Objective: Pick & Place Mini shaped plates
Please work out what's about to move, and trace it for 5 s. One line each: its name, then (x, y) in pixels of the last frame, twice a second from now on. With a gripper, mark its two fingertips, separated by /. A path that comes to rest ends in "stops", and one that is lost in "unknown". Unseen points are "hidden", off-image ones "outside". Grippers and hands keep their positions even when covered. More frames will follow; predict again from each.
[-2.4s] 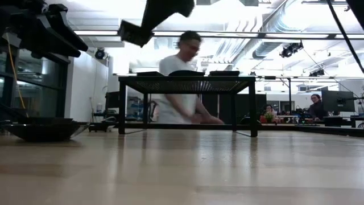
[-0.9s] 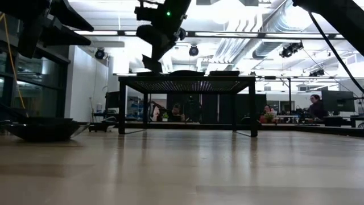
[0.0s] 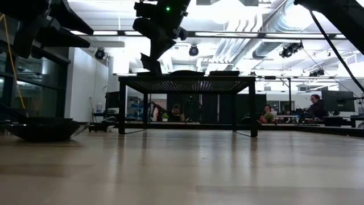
small black rectangular plate: (151, 64) (153, 65) (153, 67) (151, 72) stops
robot's left gripper: (93, 30)/(91, 41) (93, 31)/(91, 42) (93, 33)/(90, 44) (93, 33)/(90, 45) (93, 33)/(90, 44) (92, 38)/(89, 46) (96, 79)/(87, 80) (68, 99)/(59, 95) (63, 121)/(59, 120) (65, 124)/(62, 122) (65, 124)/(64, 123)
robot's right gripper: (153, 61)/(153, 61) (155, 62)/(155, 62) (157, 64)/(157, 64) (156, 64)/(159, 63) (159, 46)/(162, 46) (200, 40)/(201, 40) (223, 45)/(223, 44) (224, 45)/(224, 46) (233, 47)/(231, 50) (246, 35)/(242, 40) (247, 36)/(243, 40)

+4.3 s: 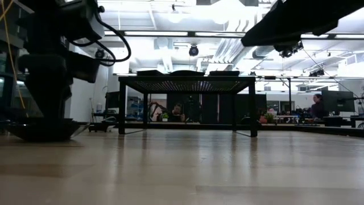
black leaf-shaped plate: (45, 131) (45, 131) (45, 131) (75, 107) (105, 84) (133, 56) (158, 26) (158, 27) (158, 28) stops
robot's left gripper: (66, 124)/(63, 122) (66, 123)/(65, 122) (61, 129)/(60, 129) (66, 125)/(66, 125) (106, 82)/(106, 82) (133, 31)/(133, 31) (145, 16)/(145, 16) stops
robot's right gripper: (245, 39)/(241, 43) (246, 36)/(242, 40) (250, 35)/(246, 39) (250, 35)/(246, 39) (244, 36)/(242, 41) (218, 25)/(219, 31) (183, 22)/(189, 23) (173, 19)/(181, 20) (166, 22)/(178, 25) (174, 26)/(181, 26) (174, 26)/(174, 26)

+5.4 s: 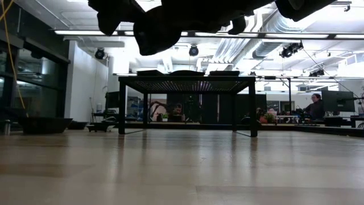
black leaf-shaped plate: (157, 31) (156, 23) (165, 18) (183, 9) (196, 17) (189, 49) (189, 49) (185, 56) (186, 63) (188, 68) (190, 73)
robot's left gripper: (147, 18)/(148, 20) (147, 13)/(151, 25) outside outside/(112, 3) outside/(111, 8) outside/(111, 11) (108, 7)/(109, 17) (108, 4)/(110, 16) (108, 7)/(109, 18) stops
robot's right gripper: (175, 26)/(175, 26) (172, 22)/(172, 22) (181, 22)/(181, 22) (195, 11)/(195, 11) (201, 17)/(201, 17) (188, 47)/(188, 47) (193, 53)/(193, 53) (184, 53)/(184, 53) (185, 66)/(185, 66) (185, 67)/(185, 67) (185, 68)/(183, 69)

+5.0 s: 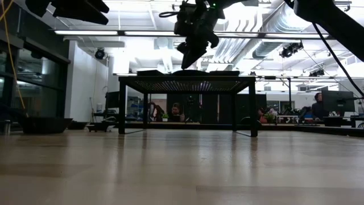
robot's left gripper: (108, 9)/(108, 20) (107, 11)/(107, 22) (113, 44)/(110, 52) (93, 66)/(92, 63) (75, 91)/(79, 93) (60, 105)/(65, 111) (61, 112)/(66, 119) (53, 119)/(57, 128) (55, 122)/(58, 126) (55, 123)/(56, 125) (55, 124)/(55, 124)
robot's right gripper: (185, 68)/(183, 69) (184, 50)/(183, 50) (203, 19)/(203, 22) (226, 33)/(225, 35) (250, 46)/(249, 47) (272, 14)/(266, 20) outside/(284, 4) outside/(286, 0) outside/(284, 2) stops

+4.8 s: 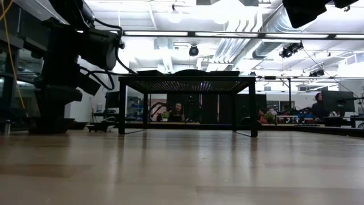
black angular plate: (48, 125) (55, 120) (86, 84) (116, 47) (143, 14) (162, 1) (178, 1) (182, 2) stops
robot's left gripper: (55, 124)/(55, 125) (57, 117)/(57, 117) (62, 77)/(62, 77) (94, 42)/(94, 42) (134, 13)/(134, 13) outside (159, 7)/(159, 7) (159, 7)/(159, 7) (159, 7)/(159, 7) (159, 7)/(159, 7) (160, 11)/(160, 11)
robot's right gripper: outside/(284, 2) outside/(284, 2) outside/(284, 2) outside/(283, 2) outside/(263, 1) outside outside outside outside outside outside

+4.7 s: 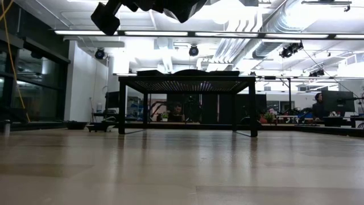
black angular plate: (184, 4) (183, 4) (183, 5) (184, 7) (184, 4) (183, 5) (186, 3) (190, 3) (204, 1) (215, 13) (219, 35)
robot's left gripper: (160, 9)/(160, 9) (160, 11)/(160, 11) (160, 11)/(160, 11) (160, 11)/(160, 11) (160, 12)/(160, 12) (162, 13)/(159, 17) outside/(152, 15) outside outside outside/(103, 13) (94, 26)/(99, 37)
robot's right gripper: outside outside outside outside outside outside outside outside outside (219, 11)/(219, 11) (230, 39)/(230, 39)

